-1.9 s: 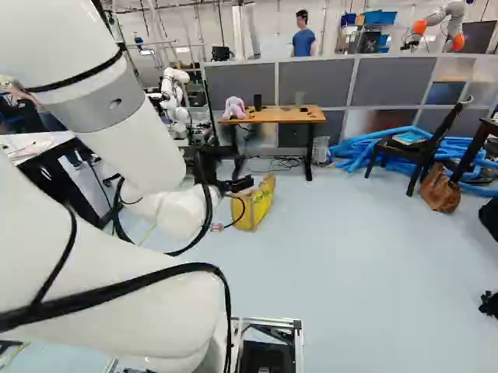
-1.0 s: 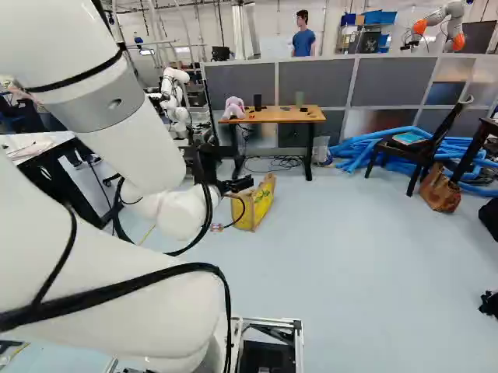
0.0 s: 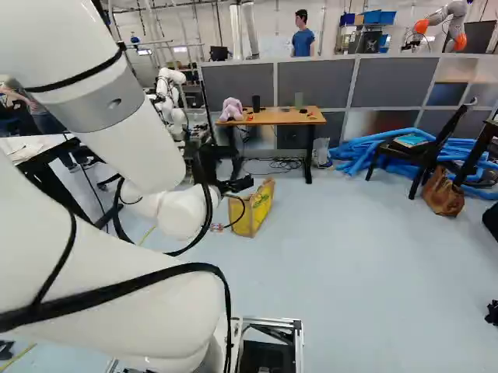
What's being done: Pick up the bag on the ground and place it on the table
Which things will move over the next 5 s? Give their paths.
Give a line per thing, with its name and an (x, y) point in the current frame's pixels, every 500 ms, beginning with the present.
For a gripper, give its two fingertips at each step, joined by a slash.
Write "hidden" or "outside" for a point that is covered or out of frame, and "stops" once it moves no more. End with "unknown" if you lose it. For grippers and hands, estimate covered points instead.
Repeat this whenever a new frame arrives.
yellow lemon-print tote bag: (251, 208) (249, 215) (246, 224) (243, 234) (240, 245) (237, 255) (234, 263) (233, 268) stops
robot gripper: (205, 183)/(249, 180) (205, 183)/(249, 180) (205, 183)/(249, 180) (205, 183)/(249, 180) (205, 183)/(249, 180) (205, 181)/(249, 179) (205, 179)/(250, 176) (206, 177)/(249, 175) (207, 181)/(249, 180) (210, 192)/(249, 191) (214, 206)/(249, 204)

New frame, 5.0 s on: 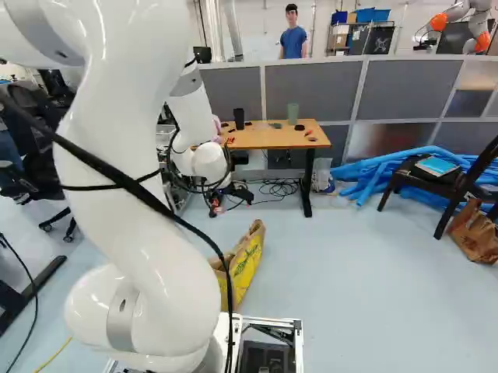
robot gripper: (214, 207)/(249, 205) (218, 213)/(251, 216) (220, 219)/(252, 223) (221, 223)/(252, 228) (223, 227)/(253, 232) (224, 232)/(255, 235) (225, 236)/(256, 238) (227, 240)/(256, 241) (228, 243)/(256, 243) (228, 245)/(255, 246) (229, 248)/(255, 248)

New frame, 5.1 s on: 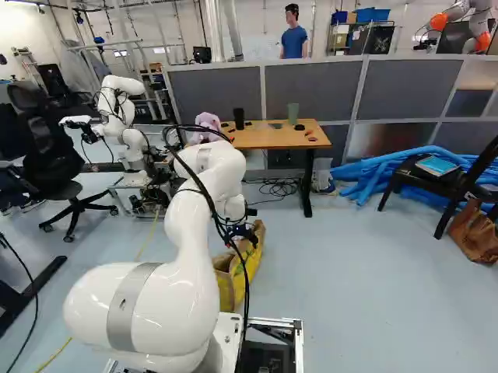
yellow lemon-print tote bag: (233, 268) (233, 268) (233, 268) (233, 269) (233, 271) (233, 271) (233, 267) (233, 263) (232, 259) (231, 255) (230, 252)
robot gripper: (229, 248)/(255, 249) (230, 251)/(254, 252) (234, 254)/(252, 255) (240, 256)/(246, 257) (240, 256)/(243, 256) (240, 253)/(243, 253) (240, 249)/(243, 249) (239, 245)/(242, 245) (239, 241)/(242, 241) (238, 236)/(241, 236) (237, 232)/(240, 232)

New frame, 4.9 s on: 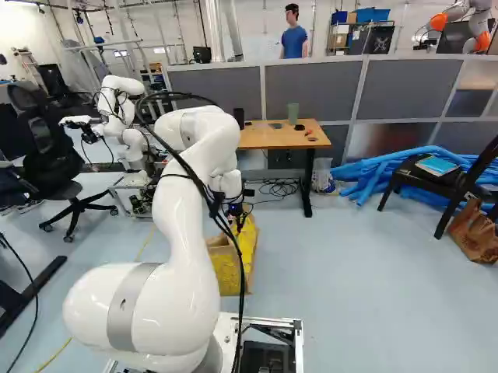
yellow lemon-print tote bag: (230, 253) (230, 250) (228, 244) (227, 238) (225, 231) (224, 221) (223, 210) (223, 200) (222, 192) (222, 185) (222, 177)
robot gripper: (237, 233)/(240, 233) (237, 228)/(240, 228) (236, 222)/(239, 222) (235, 215)/(238, 215) (234, 208)/(237, 208) (233, 199)/(237, 199) (233, 190)/(237, 190) (233, 181)/(237, 181) (233, 173)/(236, 173) (232, 165)/(236, 165) (232, 157)/(235, 157)

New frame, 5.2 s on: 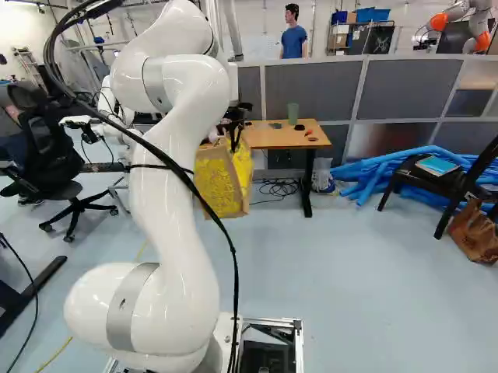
yellow lemon-print tote bag: (222, 174) (221, 167) (220, 162) (218, 157) (216, 151) (214, 148) (213, 147) stops
robot gripper: (232, 154)/(235, 154) (230, 147)/(234, 147) (229, 139)/(232, 139) (226, 131)/(229, 131) (223, 123)/(227, 123) (222, 118)/(225, 118) (221, 116)/(224, 116) stops

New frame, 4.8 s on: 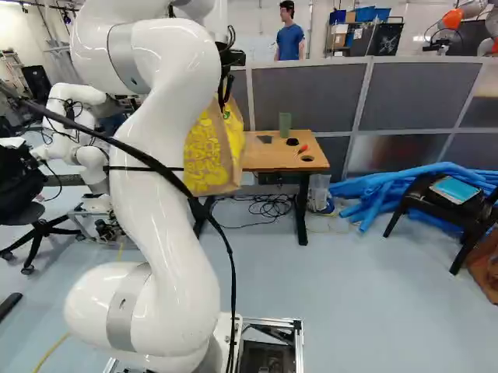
yellow lemon-print tote bag: (212, 145) (212, 145) (212, 145) (213, 143) (214, 142) (214, 141) (215, 136) (217, 130) (219, 126) (221, 123) (222, 122)

